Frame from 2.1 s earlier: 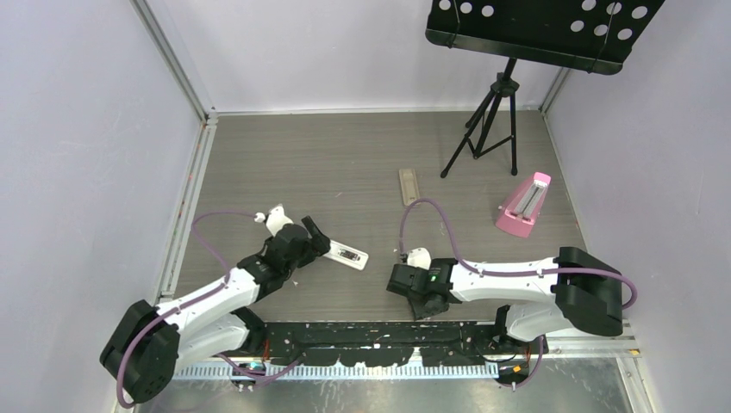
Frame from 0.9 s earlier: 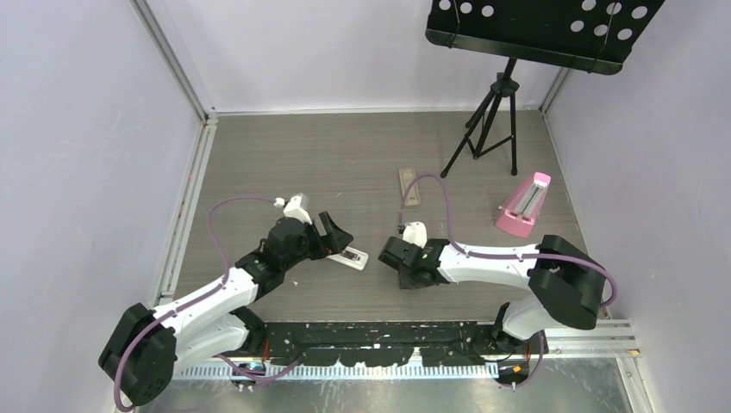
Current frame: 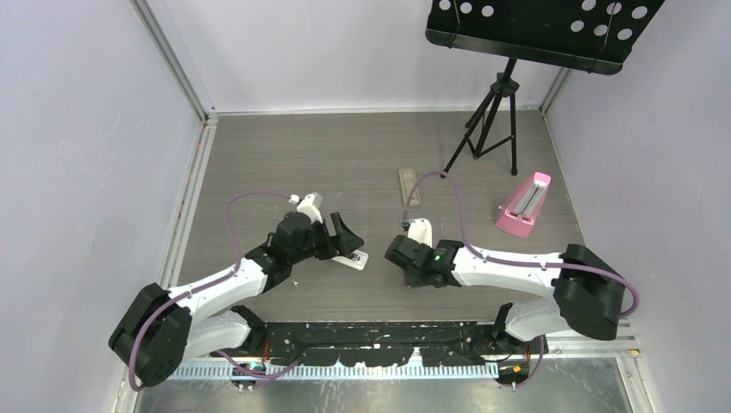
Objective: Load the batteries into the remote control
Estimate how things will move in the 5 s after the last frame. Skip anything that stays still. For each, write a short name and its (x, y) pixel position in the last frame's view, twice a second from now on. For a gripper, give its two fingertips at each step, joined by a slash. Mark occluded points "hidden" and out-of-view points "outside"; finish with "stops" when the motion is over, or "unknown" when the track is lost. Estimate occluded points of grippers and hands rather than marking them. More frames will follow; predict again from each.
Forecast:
small white battery cover: hidden (410, 260) (390, 266) (380, 271) (381, 266) (383, 237) (379, 226) (378, 226) (375, 228) (367, 236) (352, 245)
robot's left gripper: (342, 244)/(362, 240) (354, 246)/(372, 245) (375, 249)/(382, 256) (379, 258)/(378, 260) (381, 262)/(381, 263) (378, 225)/(378, 224) (373, 216)/(374, 216) (373, 217)/(373, 216) (371, 217)/(372, 216) (330, 234)/(351, 229) (305, 241)/(322, 234)
robot's right gripper: (412, 277)/(413, 277) (411, 268)/(411, 268) (391, 270)/(391, 270) (384, 276)/(384, 276) (382, 274)/(388, 272) (385, 247)/(398, 251) (380, 230)/(388, 235) (384, 226)/(389, 229) (383, 225)/(384, 226) (373, 233)/(373, 233) (354, 246)/(355, 246)

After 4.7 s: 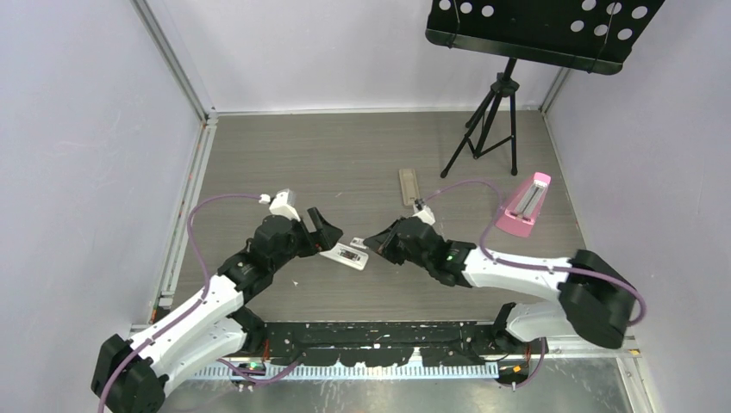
small white battery cover: (361, 243) (349, 246) (348, 248) (349, 251) (349, 251) (349, 252) (352, 255) stops
robot's left gripper: (316, 236)/(340, 230) (307, 245)/(322, 239) (312, 249)/(327, 244) stops
robot's right gripper: (367, 243)/(368, 243) (351, 246)/(352, 246) (351, 247)/(351, 247) (354, 251)/(354, 252) (353, 252)/(354, 252) (352, 252)/(355, 254) (354, 253)/(363, 258) (357, 256)/(361, 258) (357, 258)/(358, 258) (355, 252)/(361, 255) (352, 257)/(353, 257)

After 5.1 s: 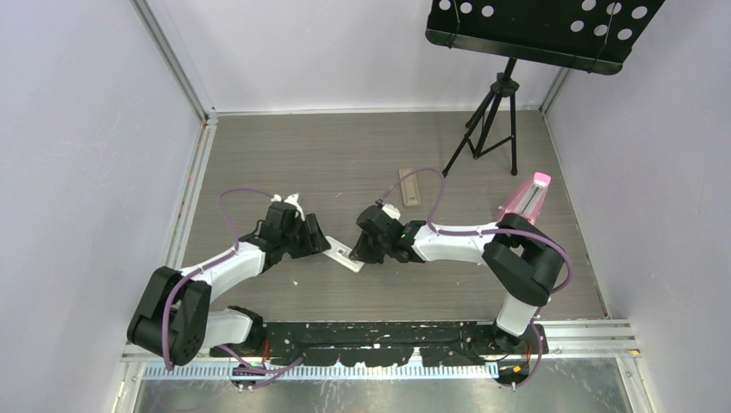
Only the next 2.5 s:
robot's left gripper: (315, 249)/(329, 245) (311, 246)/(329, 241) (273, 229)/(301, 217) (271, 234)/(300, 222) (278, 235)/(306, 225) (275, 225)/(307, 216)
robot's right gripper: (351, 256)/(352, 257) (344, 250)/(358, 252) (342, 272)/(363, 254) (350, 250)/(366, 241) (370, 213)/(387, 211) (386, 203)/(413, 201)

